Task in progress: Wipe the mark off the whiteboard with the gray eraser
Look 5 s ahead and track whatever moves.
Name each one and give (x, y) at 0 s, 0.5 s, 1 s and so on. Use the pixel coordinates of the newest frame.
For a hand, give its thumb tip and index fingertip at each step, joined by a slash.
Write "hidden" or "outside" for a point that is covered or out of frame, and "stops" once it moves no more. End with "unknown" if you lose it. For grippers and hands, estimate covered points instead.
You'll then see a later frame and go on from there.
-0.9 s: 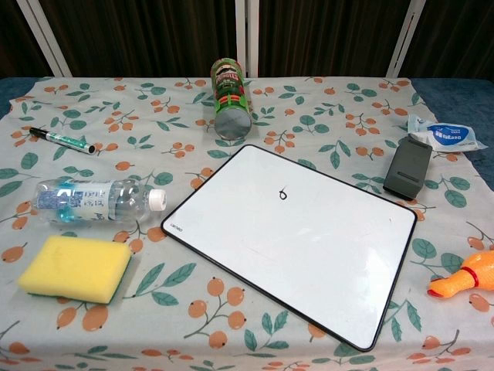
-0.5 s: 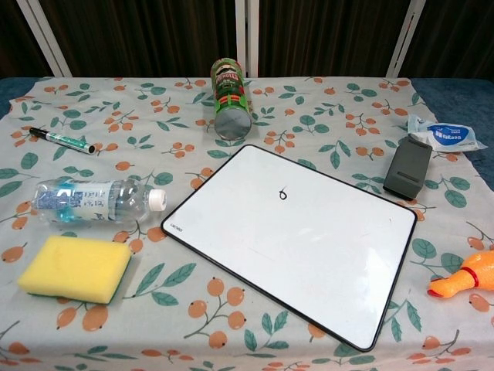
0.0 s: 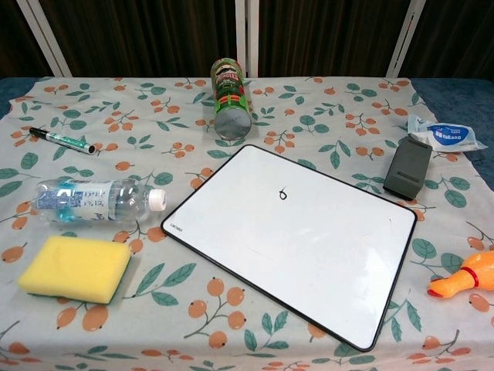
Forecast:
gray eraser: (408, 168) (408, 168) (408, 168) (408, 168) (408, 168) (409, 167) (400, 163) (357, 162) (299, 186) (272, 194) (247, 187)
right robot hand: outside (487, 152)/(445, 101) (452, 179)/(386, 126) (424, 187)/(366, 141) (421, 186)/(381, 161) (419, 185)/(389, 165) (409, 180)/(379, 160) (369, 179)/(337, 158) (311, 202)/(277, 184) (281, 209)/(251, 190) (255, 200)/(226, 182)

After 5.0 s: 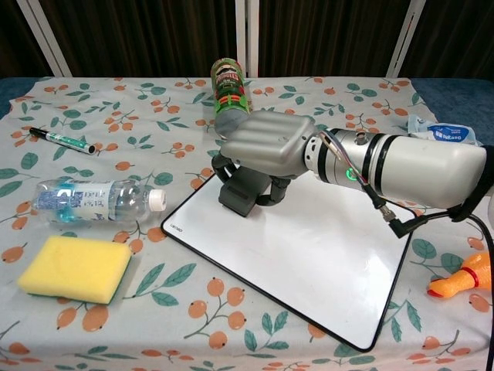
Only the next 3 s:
gray eraser: (247, 187) (300, 201) (302, 198) (258, 170) (338, 140) (419, 159) (420, 165)
right robot hand: (255, 200)/(226, 182) (308, 216)/(277, 198) (310, 213)/(280, 194) (265, 185)/(237, 164) (344, 156)/(316, 136) (421, 176)/(394, 156) (432, 192)/(370, 128)

